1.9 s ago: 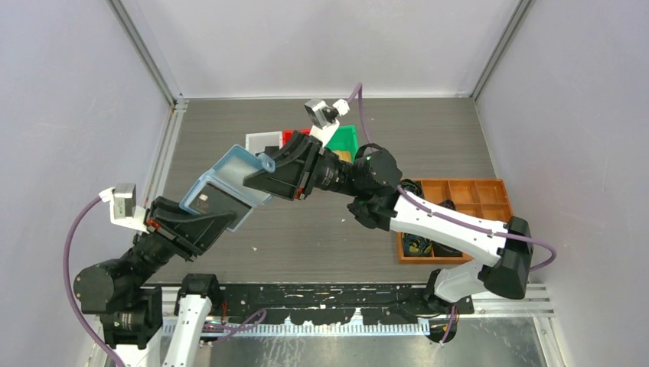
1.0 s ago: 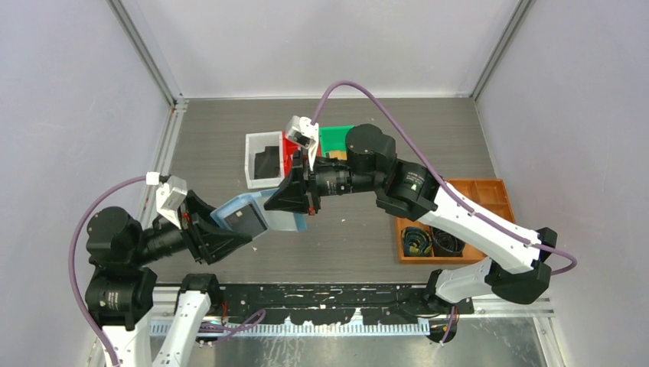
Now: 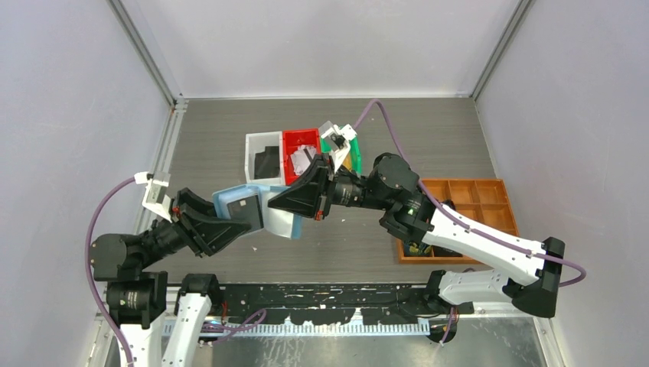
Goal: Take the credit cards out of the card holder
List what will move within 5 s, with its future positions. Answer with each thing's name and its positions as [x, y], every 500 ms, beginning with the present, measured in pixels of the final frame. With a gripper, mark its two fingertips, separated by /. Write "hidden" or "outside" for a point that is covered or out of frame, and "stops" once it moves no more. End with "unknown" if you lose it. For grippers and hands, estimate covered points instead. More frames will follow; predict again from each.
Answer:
blue card holder: [257, 210] [254, 212] [259, 219] [260, 223] [270, 237] [271, 236] [265, 225] [263, 218] [265, 215] [258, 201] [260, 201]
black credit card: [245, 215] [240, 215] [244, 220] [244, 226] [255, 243] [258, 244] [254, 231] [252, 221] [252, 216] [246, 202] [249, 202]
robot's left gripper: [247, 211]/[249, 220] [249, 211]/[251, 219] [252, 217]/[253, 223] [252, 222]/[254, 229] [254, 222]/[256, 232] [256, 229]/[256, 241] [253, 224]/[254, 234] [251, 216]/[253, 224] [253, 218]/[254, 222] [244, 206]/[248, 209] [245, 206]/[249, 209]
robot's right gripper: [269, 199]/[269, 198] [263, 200]/[263, 200] [272, 212]/[279, 193] [266, 223]/[272, 205] [268, 229]/[269, 227] [269, 223]/[269, 222] [270, 211]/[270, 210] [269, 200]/[269, 199] [271, 199]/[271, 196] [296, 162]/[306, 155] [262, 206]/[269, 204]

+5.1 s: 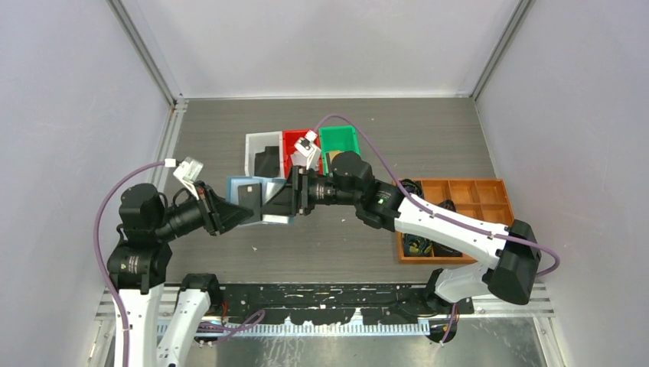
black credit card: [249, 203] [252, 198] [252, 198] [254, 200] [254, 200] [252, 197] [256, 196] [258, 196] [259, 197] stops
robot's right gripper: [262, 209]/[269, 207] [265, 207]/[268, 205] [263, 206]/[265, 205] [264, 208]/[264, 208] [267, 208]/[267, 206] [264, 202]/[264, 202] [269, 201]/[269, 201] [273, 203]/[273, 203] [273, 191]/[272, 190] [272, 189]/[272, 189] [281, 194]/[281, 194]

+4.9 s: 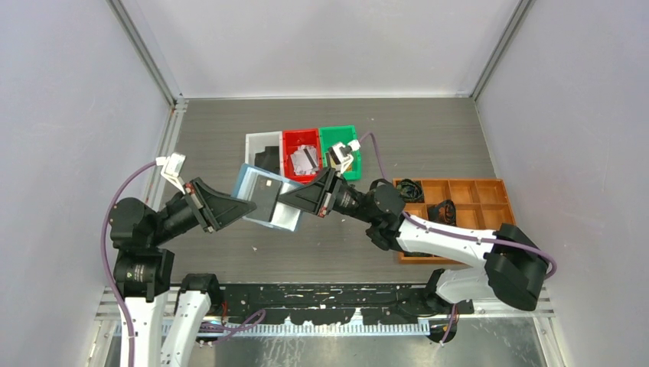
blue card holder: [269, 198] [266, 194] [264, 193] [266, 196] [268, 203] [270, 204] [269, 203] [266, 202] [261, 201] [257, 201] [263, 217]
black credit card: [264, 199] [260, 195] [259, 194] [259, 198] [262, 204] [266, 205] [269, 205] [282, 187] [297, 160] [310, 136] [281, 148]
robot's left gripper: [252, 200]/[253, 202] [250, 198]/[251, 199] [249, 197]/[250, 199] [250, 201]/[251, 203] [251, 205]/[252, 207] [251, 205]/[252, 207] [251, 205]/[252, 207] [249, 200]/[250, 201] [241, 191]/[244, 192] [236, 204]/[240, 208] [241, 217]/[245, 222]
robot's right gripper: [280, 194]/[280, 194] [280, 192]/[278, 191] [268, 197]/[267, 196] [272, 202]/[272, 202] [274, 206]/[274, 206] [276, 207]/[276, 207] [283, 210]/[283, 210] [274, 203]/[273, 202] [288, 204]/[288, 204] [312, 137]/[312, 137] [275, 165]/[275, 165]

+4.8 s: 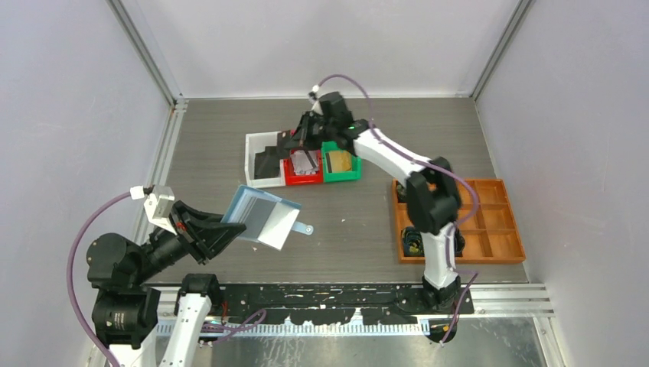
black credit card: [285, 144] [272, 157] [267, 163] stops
robot's right gripper: [286, 148]/[286, 148] [266, 166]/[266, 166] [263, 156]/[272, 157] [264, 132]/[285, 134] [287, 191]/[291, 190] [278, 211]/[279, 210] [268, 213]/[270, 213] [271, 217]/[271, 217] [272, 219]/[272, 219] [271, 223]/[271, 223] [267, 228]/[271, 223]

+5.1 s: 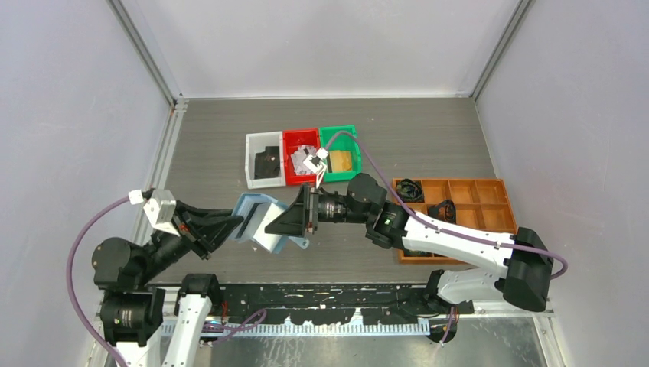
blue card holder: [265, 222] [260, 219] [261, 220] [258, 225] [255, 226] [254, 223] [251, 225] hidden [262, 219] [259, 223] [255, 231]
robot's left gripper: [238, 210]/[241, 214] [231, 209]/[234, 213] [233, 208]/[236, 211] [236, 209]/[239, 212] [231, 204]/[233, 206] [244, 213]/[253, 226] [249, 225]/[257, 240] [256, 246]/[260, 266] [238, 210]/[255, 231] [240, 211]/[257, 236] [248, 220]/[256, 237]
robot's right gripper: [265, 228]/[271, 223] [258, 230]/[262, 223] [260, 229]/[264, 224] [255, 228]/[259, 223] [257, 229]/[258, 229] [256, 214]/[257, 214] [260, 219]/[262, 218] [284, 210]/[286, 209] [279, 218]/[282, 217] [279, 226]/[281, 224] [265, 232]/[267, 229]

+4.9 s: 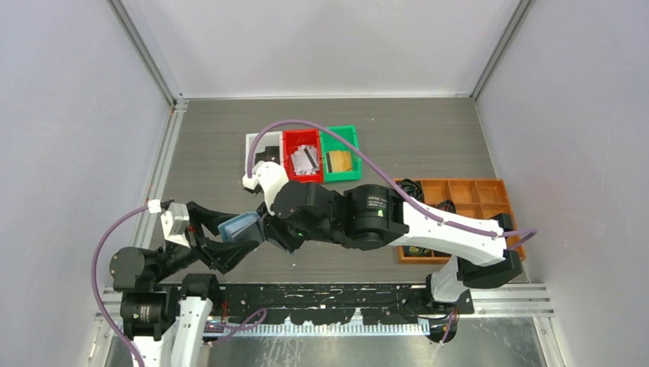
blue card holder: [256, 229] [255, 238] [259, 245] [256, 214] [256, 206] [258, 207] [260, 207] [256, 204] [258, 206] [260, 209] [263, 212]
robot's left gripper: [246, 216]/[257, 239] [253, 236]/[256, 243] [254, 241]/[256, 248] [246, 212]/[250, 216] [248, 205]/[252, 207] [251, 212]/[254, 214] [253, 208]/[255, 209] [252, 205]/[256, 206] [253, 208]/[255, 209] [256, 212]/[256, 213] [257, 215]/[257, 216]
robot's right gripper: [269, 232]/[271, 230] [270, 240]/[271, 238] [274, 246]/[275, 244] [294, 189]/[314, 180] [257, 200]/[270, 198] [254, 205]/[261, 205] [255, 202]/[261, 202] [251, 194]/[254, 196] [258, 192]/[260, 195] [265, 201]/[265, 201] [274, 208]/[274, 208]

